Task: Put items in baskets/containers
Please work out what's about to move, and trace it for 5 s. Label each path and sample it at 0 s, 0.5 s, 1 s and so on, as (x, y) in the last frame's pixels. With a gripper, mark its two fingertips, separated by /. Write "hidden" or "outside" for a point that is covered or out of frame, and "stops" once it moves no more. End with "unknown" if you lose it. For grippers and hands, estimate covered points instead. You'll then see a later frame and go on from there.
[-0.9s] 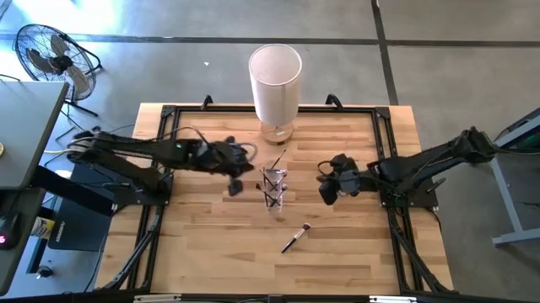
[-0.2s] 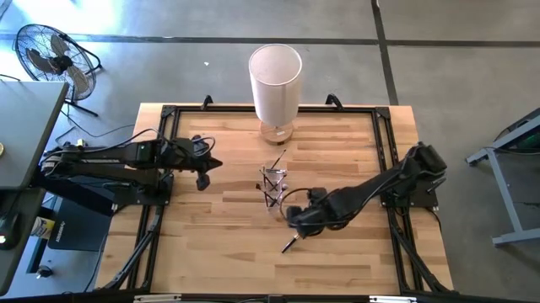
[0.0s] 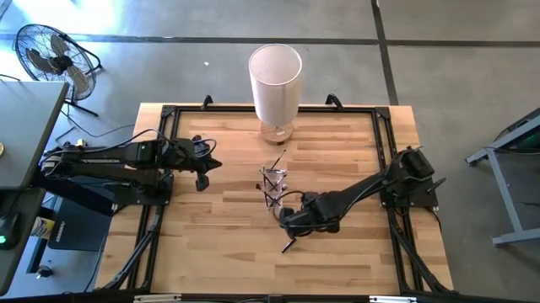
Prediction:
black and silver makeup brush: (295, 238) (295, 238) (298, 239) (310, 207) (335, 146) (268, 151) (268, 157) (271, 163) stops
robot's left gripper: (222, 164)/(222, 164) (222, 165)/(222, 165) (220, 163)/(220, 163) (223, 158)/(223, 158) (227, 148)/(227, 148) (227, 146)/(227, 146) (227, 149)/(227, 149) (227, 151)/(227, 151) (227, 151)/(227, 151) (224, 163)/(224, 163) (217, 170)/(217, 171)
robot's right gripper: (303, 225)/(306, 226) (304, 228)/(314, 230) (309, 227)/(311, 227) (317, 196)/(317, 196) (317, 127)/(317, 127) (267, 137)/(267, 137) (261, 143)/(261, 143) (263, 152)/(263, 149) (276, 147)/(278, 137) (310, 153)/(312, 145) (307, 167)/(310, 160)

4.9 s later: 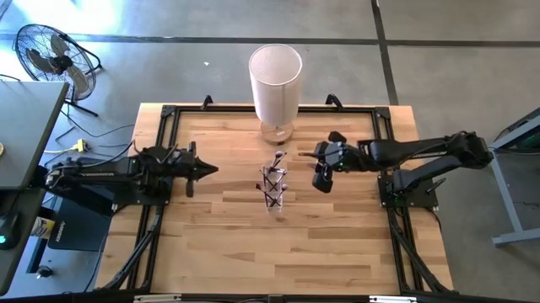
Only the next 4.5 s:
robot's right gripper: (309, 164)/(311, 157) (301, 168)/(304, 161) (309, 176)/(310, 168) (321, 186)/(321, 179) (336, 186)/(335, 179) (340, 181)/(339, 173) stops

